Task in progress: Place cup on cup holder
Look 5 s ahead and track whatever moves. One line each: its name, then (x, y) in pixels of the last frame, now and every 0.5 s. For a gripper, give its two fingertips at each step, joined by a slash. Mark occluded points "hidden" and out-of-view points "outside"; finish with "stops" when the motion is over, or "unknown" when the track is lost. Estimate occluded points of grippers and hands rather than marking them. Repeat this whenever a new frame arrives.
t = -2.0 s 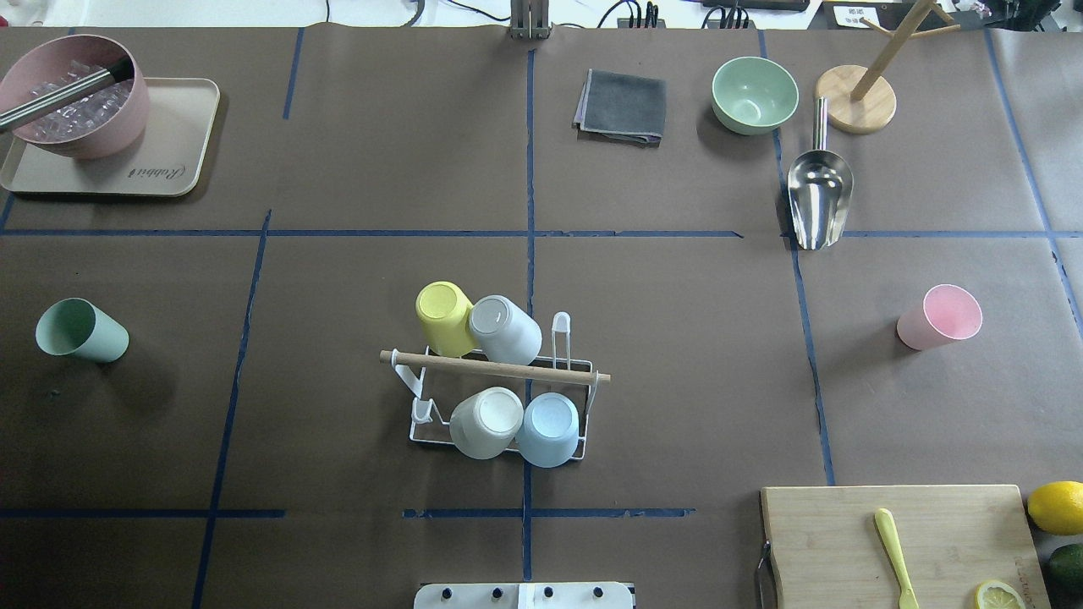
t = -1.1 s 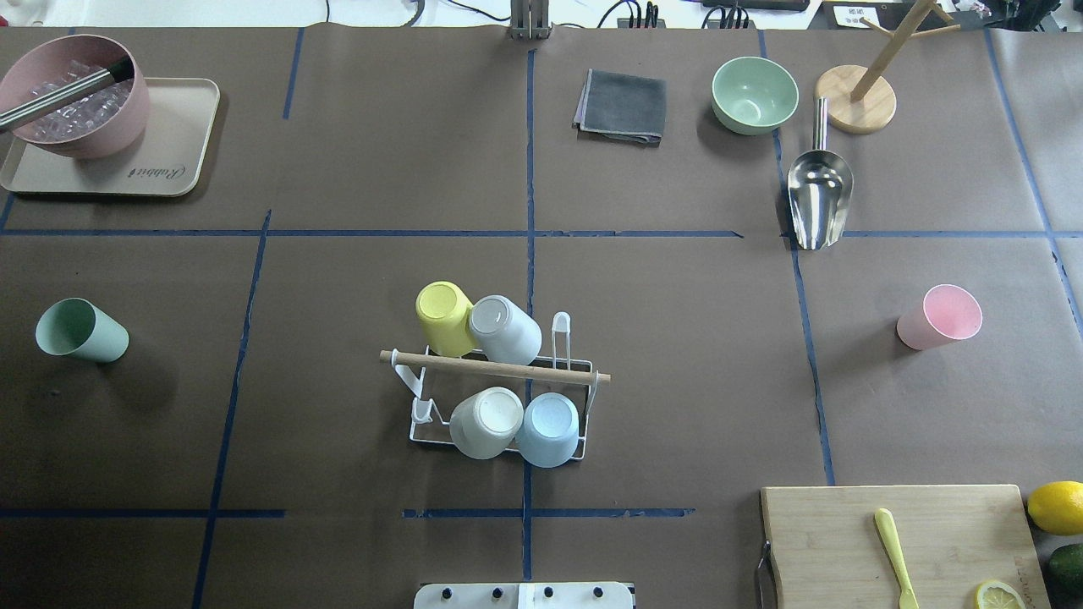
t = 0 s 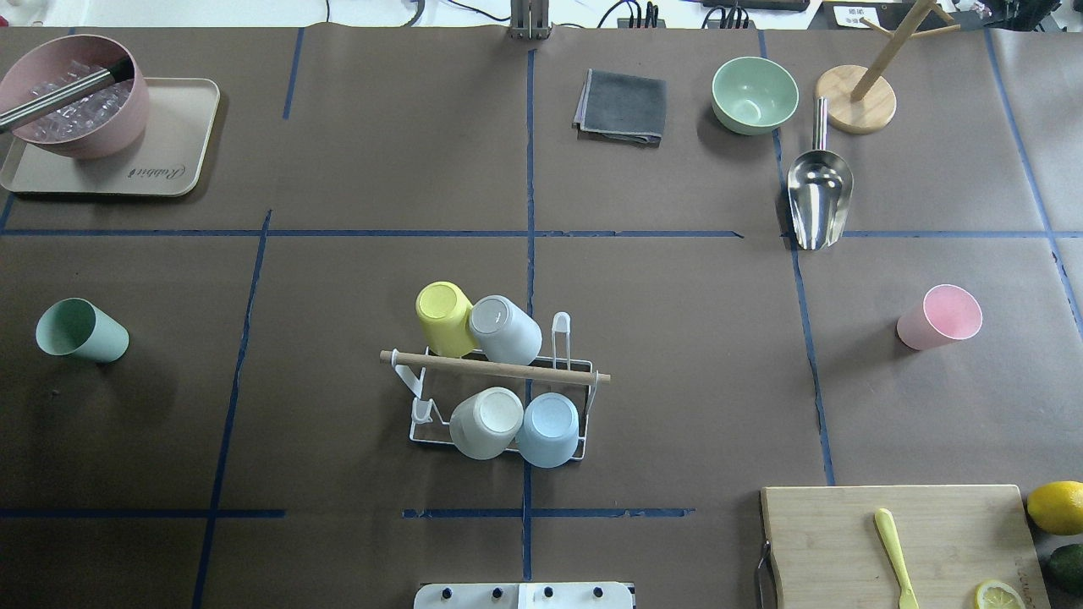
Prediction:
robot's left gripper: outside outside outside outside/(54, 228) (25, 231)/(86, 247) (48, 266)/(107, 283) (32, 287)/(96, 300) (42, 278)/(107, 290) (44, 286)/(109, 297) (49, 304)/(113, 315) (58, 331)/(121, 341)
robot's right gripper: outside (1033, 232)/outside (976, 223)/(1041, 222) (932, 232)/(994, 233) (908, 263)/(969, 262) (905, 288)/(965, 287) (901, 308)/(960, 306) (897, 323)/(955, 321) (897, 334)/(954, 332) (905, 339)/(947, 338) (906, 323)/(948, 321)

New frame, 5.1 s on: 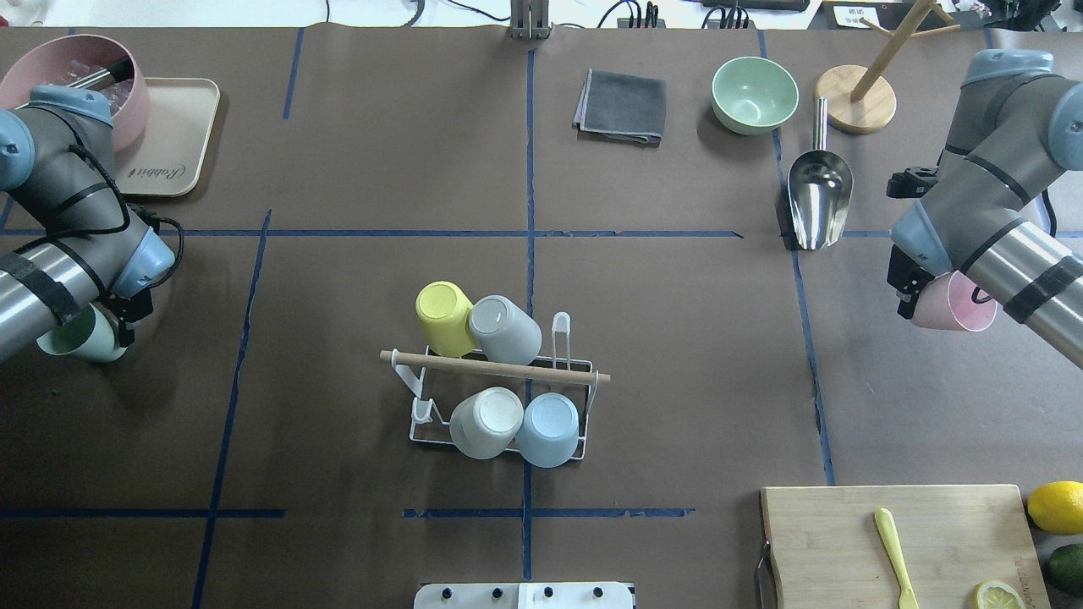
pink cup: (954, 301) (948, 256) (913, 237) (872, 222) (834, 206) (801, 186) (768, 159) (714, 152) (661, 148) (610, 188) (561, 229)
green cup: (81, 330) (78, 336) (82, 318) (88, 296) (106, 263) (152, 213) (201, 190) (244, 165) (287, 147) (343, 234) (393, 320)
robot's left gripper: (59, 336)/(122, 346) (55, 346)/(118, 357) (58, 347)/(112, 355) (65, 330)/(112, 336) (94, 270)/(136, 281) (152, 211)/(184, 231) (205, 183)/(230, 210) (243, 153)/(265, 188) (300, 131)/(324, 176) (362, 194)/(387, 247) (412, 288)/(435, 347)
robot's right gripper: (905, 316)/(947, 313) (898, 266)/(939, 261) (865, 239)/(902, 230) (827, 227)/(857, 210) (788, 226)/(810, 201) (764, 208)/(779, 177) (729, 177)/(741, 142) (686, 150)/(700, 110) (615, 159)/(635, 120) (551, 191)/(573, 152) (522, 236)/(543, 196)

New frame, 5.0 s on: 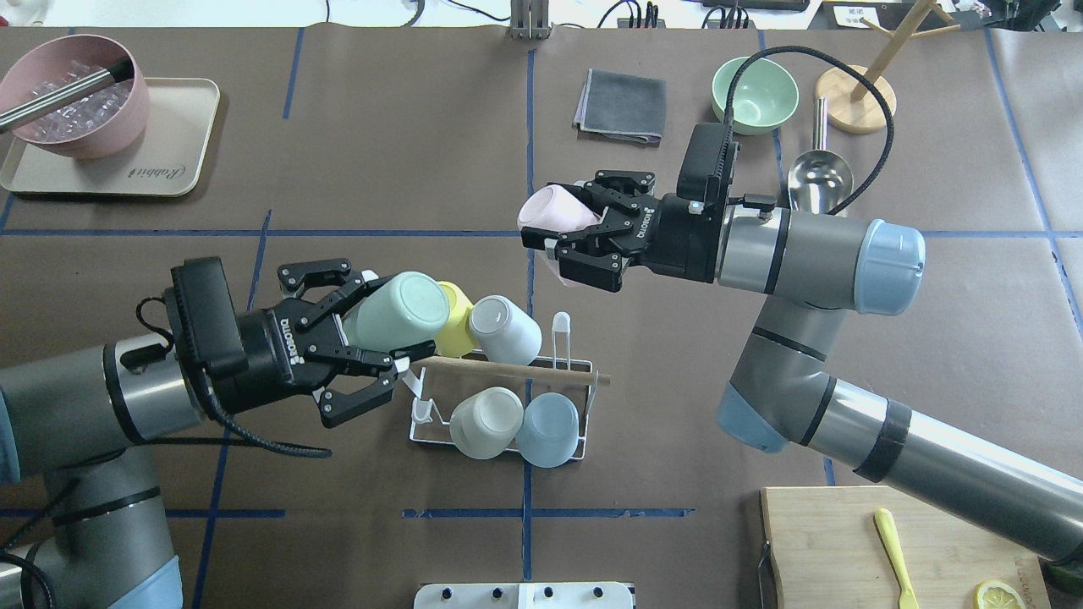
pink cup: (562, 227) (544, 255) (528, 276) (529, 299) (538, 306) (549, 312) (563, 328) stops
green cup: (394, 316) (379, 366) (376, 371) (406, 379) (406, 381) (406, 388) (408, 398) (416, 417) (423, 425) stops
robot's left gripper: (411, 282)/(434, 341) (397, 334)/(415, 395) (398, 336)/(417, 394) (425, 345)/(444, 403) (424, 347)/(443, 404) (423, 354)/(441, 410) (421, 365)/(440, 420) (408, 357)/(434, 432) (402, 344)/(429, 421) (378, 267)/(414, 347) (342, 161)/(386, 224)
robot's right gripper: (522, 234)/(544, 194) (508, 261)/(529, 221) (491, 285)/(511, 243) (492, 313)/(510, 270) (502, 320)/(519, 277) (511, 321)/(528, 278) (518, 325)/(541, 266) (520, 316)/(543, 257) (519, 268)/(548, 212) (521, 226)/(558, 177) (551, 197)/(594, 154)

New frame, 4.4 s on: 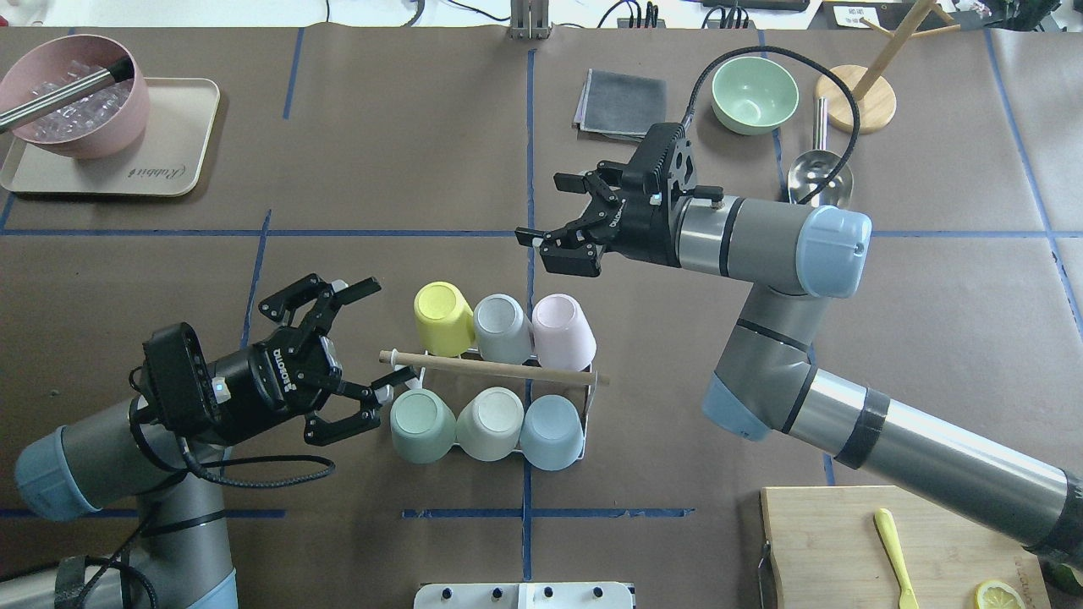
robot's left gripper: (383, 287)/(417, 367) (348, 173)/(393, 240) (321, 155)/(363, 209) (267, 173)/(310, 219) (201, 204)/(250, 243) (119, 219)/(167, 255) outside/(28, 255) outside outside outside outside
robot's right gripper: (518, 234)/(554, 184) (543, 201)/(584, 157) (591, 195)/(638, 159) (642, 209)/(692, 179) (699, 217)/(748, 185) (776, 216)/(829, 191) (883, 223)/(939, 210) (1010, 222)/(1074, 222) outside outside outside

